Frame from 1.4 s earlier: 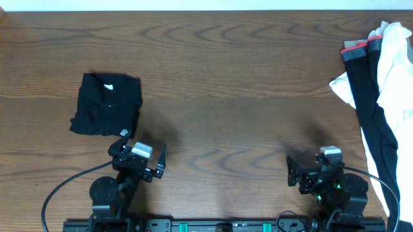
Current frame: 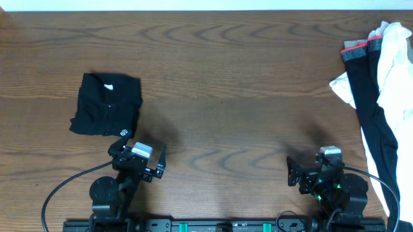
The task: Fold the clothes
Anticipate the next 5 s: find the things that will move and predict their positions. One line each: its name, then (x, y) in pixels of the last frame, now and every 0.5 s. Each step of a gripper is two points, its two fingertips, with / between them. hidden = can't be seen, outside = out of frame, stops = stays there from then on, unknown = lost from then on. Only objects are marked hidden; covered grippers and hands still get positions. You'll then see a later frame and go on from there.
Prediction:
white T-shirt with robot print: (399, 103) (399, 103) (399, 103) (399, 103) (399, 103) (399, 103) (399, 103) (399, 100) (394, 91) (332, 79) (274, 92)
robot's left gripper: (133, 133)/(165, 147) (151, 137)/(179, 157) (150, 132)/(179, 152) (147, 110)/(175, 117) (150, 113)/(177, 117) (150, 113)/(177, 117) (150, 113)/(177, 117) (150, 113)/(177, 117) (150, 112)/(177, 117) (133, 104)/(166, 112) (124, 112)/(158, 119)
robot's right gripper: (289, 157)/(319, 155) (285, 153)/(313, 149) (288, 141)/(317, 130) (301, 100)/(330, 108) (360, 62)/(383, 80) (409, 78)/outside (407, 84)/outside (409, 85)/(409, 86) (412, 43)/(412, 43) (338, 19)/(338, 19) (239, 59)/(246, 57)

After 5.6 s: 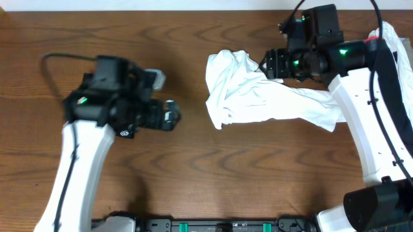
white T-shirt with robot print: (263, 95) (263, 95) (263, 95) (243, 100) (225, 105) (214, 107) (208, 108) (206, 109) (206, 109) (205, 109) (203, 110)
robot's left gripper: (155, 109)/(183, 116) (200, 107)/(219, 115) (211, 106)/(221, 111) (190, 107)/(191, 107) (146, 106)/(147, 107) stops
robot's right gripper: (262, 65)/(283, 65) (278, 68)/(300, 70) (278, 69)/(301, 72) (281, 73)/(306, 76) (278, 105)/(301, 108) (260, 130)/(274, 133) (264, 131)/(283, 134) (279, 134)/(279, 134) (275, 128)/(288, 129) (275, 143)/(285, 144) (281, 132)/(281, 132)

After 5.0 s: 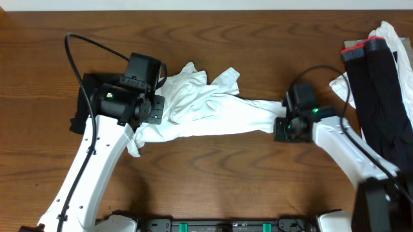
white T-shirt with robot print: (203, 110) (227, 110) (231, 105) (231, 105) (231, 105) (225, 101) (224, 101) (224, 101) (219, 107) (212, 114) (208, 123)
robot's left gripper: (144, 106)/(148, 107) (144, 104)/(148, 105) (143, 104)/(160, 108) (152, 140)/(170, 140) (167, 148)/(168, 148) (154, 114)/(154, 114) (153, 115)/(154, 115) (153, 114)/(154, 114) (150, 115)/(151, 115) (120, 99)/(121, 99) (104, 106)/(106, 106)
robot's right gripper: (281, 132)/(281, 132) (307, 65)/(307, 65) (292, 70)/(314, 76) (287, 104)/(309, 110) (286, 110)/(309, 116) (286, 117)/(307, 123) (281, 116)/(297, 123) (290, 121)/(291, 121) (301, 105)/(301, 105) (346, 81)/(346, 81) (371, 73)/(371, 73)

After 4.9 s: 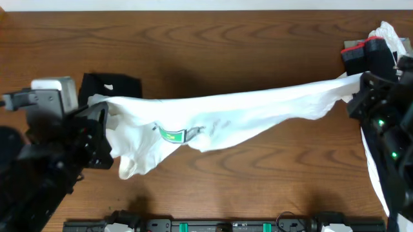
white T-shirt with robot print: (206, 121) (216, 133) (223, 128) (229, 120) (236, 111) (232, 108) (228, 112) stops
robot's left gripper: (105, 105)/(106, 105) (102, 115)/(103, 115) (71, 146)/(72, 147) (93, 109)/(94, 110) (134, 35)/(135, 35) (129, 28)/(157, 33) (102, 57)/(134, 61) (66, 112)/(108, 106) (135, 164)/(161, 159) (151, 167)/(168, 159) (157, 171)/(158, 170)
robot's right gripper: (366, 74)/(366, 74) (375, 78)/(375, 78) (400, 78)/(400, 78) (393, 71)/(393, 71) (352, 37)/(352, 37) (314, 36)/(343, 41) (317, 65)/(348, 71) (324, 92)/(361, 100) (306, 113)/(339, 121) (303, 114)/(335, 122) (303, 112)/(334, 119)

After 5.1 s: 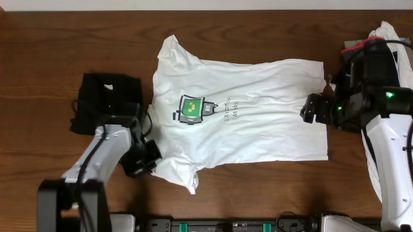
robot's left gripper: (153, 167)/(154, 166) (139, 157)/(139, 157) (137, 159)/(138, 158) (129, 169)/(145, 161) (157, 168)/(170, 165) (169, 181)/(184, 183) (179, 179)/(185, 180) (179, 176)/(180, 177) (178, 170)/(179, 170) (177, 170)/(178, 171) (163, 145)/(164, 145)
robot's right gripper: (301, 113)/(332, 121) (292, 145)/(317, 157) (301, 156)/(309, 161) (299, 144)/(300, 145) (291, 147)/(305, 155) (289, 147)/(305, 156) (289, 147)/(304, 156) (297, 154)/(311, 165) (299, 157)/(310, 168) (300, 157)/(300, 157) (326, 107)/(326, 107)

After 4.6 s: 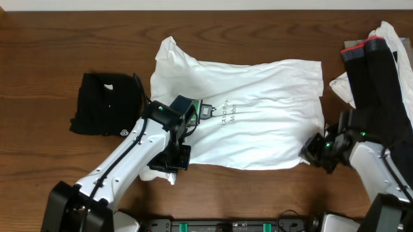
white T-shirt with robot print: (226, 117) (223, 118) (220, 120) (234, 114) (257, 85) (254, 46) (227, 60) (229, 67) (252, 46) (236, 15) (224, 63)
robot's left gripper: (176, 172)/(177, 172) (159, 130)/(160, 130) (114, 92)/(116, 92) (122, 75)/(123, 75) (124, 39)/(125, 39) outside (103, 27)/(104, 28) (96, 26)/(97, 26) outside outside (133, 32)/(150, 40)
robot's right gripper: (301, 154)/(301, 154) (337, 91)/(337, 91) (398, 45)/(398, 45) (407, 47)/(407, 47) (409, 36)/(409, 36) outside (381, 20)/(381, 20) (389, 23)/(389, 23) outside (341, 3)/(341, 3) (310, 66)/(323, 66)

